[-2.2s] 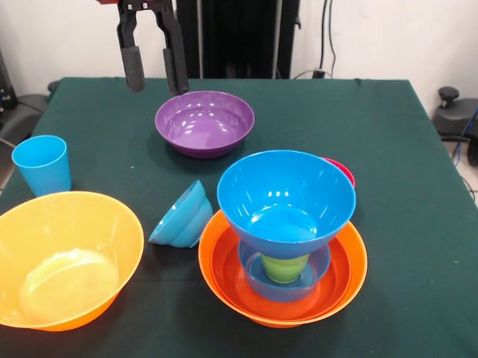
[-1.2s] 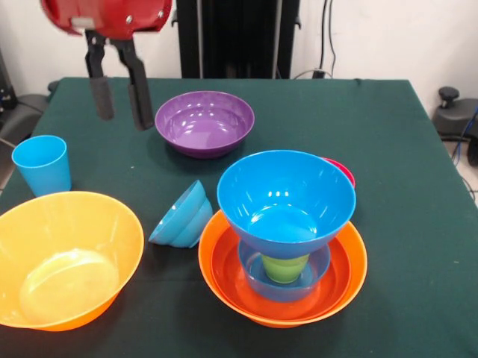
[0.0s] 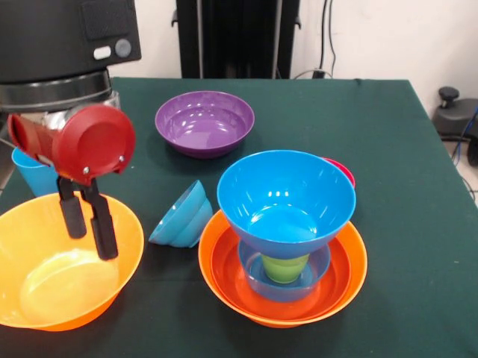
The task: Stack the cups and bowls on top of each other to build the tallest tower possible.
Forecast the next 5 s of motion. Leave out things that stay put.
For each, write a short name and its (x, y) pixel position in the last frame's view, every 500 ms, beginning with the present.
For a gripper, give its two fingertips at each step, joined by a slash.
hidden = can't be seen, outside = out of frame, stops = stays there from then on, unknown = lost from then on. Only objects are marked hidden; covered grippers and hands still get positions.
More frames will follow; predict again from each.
gripper: (108, 256)/(85, 240) (98, 284)/(74, 267) (103, 292)/(79, 275) (121, 301)/(94, 285) (133, 303)/(105, 289) (148, 302)/(118, 288) (191, 302)/(158, 289) (184, 299)/(151, 285) (152, 283)/(120, 267) (124, 271)/(93, 256) (133, 266)/(104, 251)

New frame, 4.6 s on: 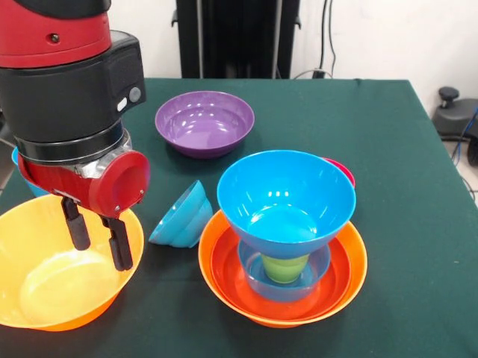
large yellow bowl: (63, 260) (63, 260) (63, 260) (63, 260) (62, 262) (61, 263) (68, 265) (71, 266) (70, 269) (79, 279) (86, 280)
gripper: (123, 270)/(92, 254) (135, 265)/(106, 251) (141, 274)/(113, 261) (147, 293)/(120, 279) (160, 295)/(135, 282) (160, 295)/(136, 282) (150, 290)/(143, 286) (146, 288)/(146, 288) (141, 287)/(141, 287) (114, 263)/(114, 263) (95, 233)/(95, 233)

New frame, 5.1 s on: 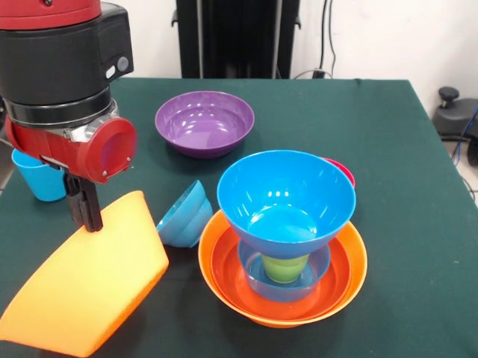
large yellow bowl: (86, 279) (84, 281) (130, 310) hidden hidden hidden hidden hidden hidden hidden hidden
gripper: (93, 231)/(93, 231) (91, 230)/(91, 230) (85, 223)/(85, 223) (58, 179)/(58, 179) (39, 163)/(39, 163) (33, 156)/(33, 156) (43, 144)/(43, 144) (69, 147)/(69, 147) (90, 153)/(90, 153) (85, 144)/(85, 144) (81, 138)/(81, 138)

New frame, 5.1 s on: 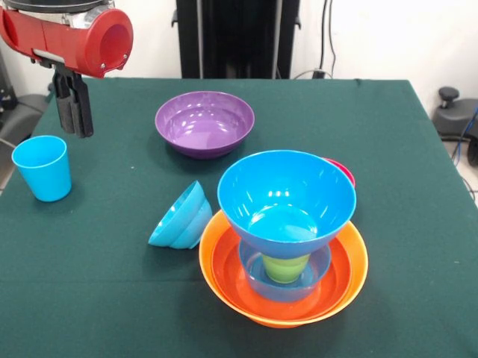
gripper: (81, 138)/(81, 138) (82, 139)/(82, 139) (80, 130)/(80, 130) (94, 122)/(94, 122) (137, 117)/(137, 117) (180, 124)/(170, 122) (211, 130)/(178, 124) (217, 136)/(182, 134) (194, 147)/(159, 147) (192, 150)/(160, 151) (205, 150)/(174, 153)

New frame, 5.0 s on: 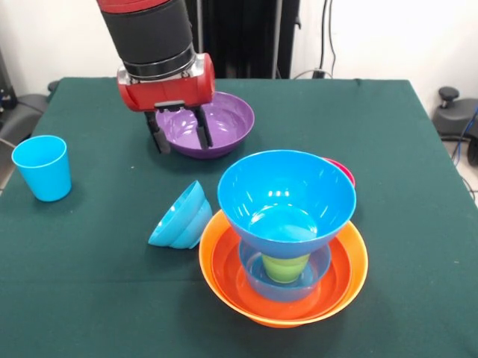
gripper: (206, 150)/(175, 153) (211, 143)/(182, 149) (213, 144)/(184, 151) (207, 157)/(179, 163) (203, 166)/(175, 172) (205, 159)/(178, 165) (155, 111)/(128, 115) (128, 93)/(101, 96) (149, 93)/(123, 97) (176, 100)/(151, 105) (185, 105)/(160, 110)

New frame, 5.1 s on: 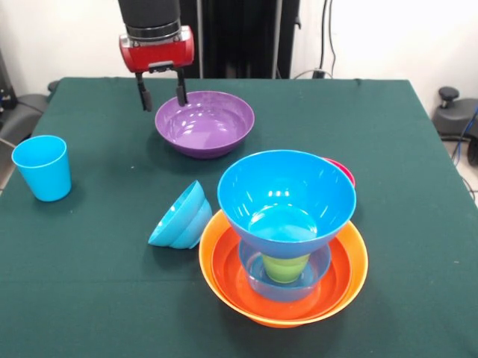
purple bowl: (205, 124) (205, 124) (204, 124) (199, 126) (190, 127) (180, 126) (172, 127) stops
gripper: (184, 106)/(159, 110) (188, 112)/(164, 116) (190, 120)/(167, 124) (192, 127)/(170, 131) (191, 135)/(169, 139) (175, 133)/(152, 135) (149, 124)/(126, 125) (145, 131)/(121, 131) (156, 144)/(133, 145) (162, 151)/(140, 153) (161, 151)/(141, 153)

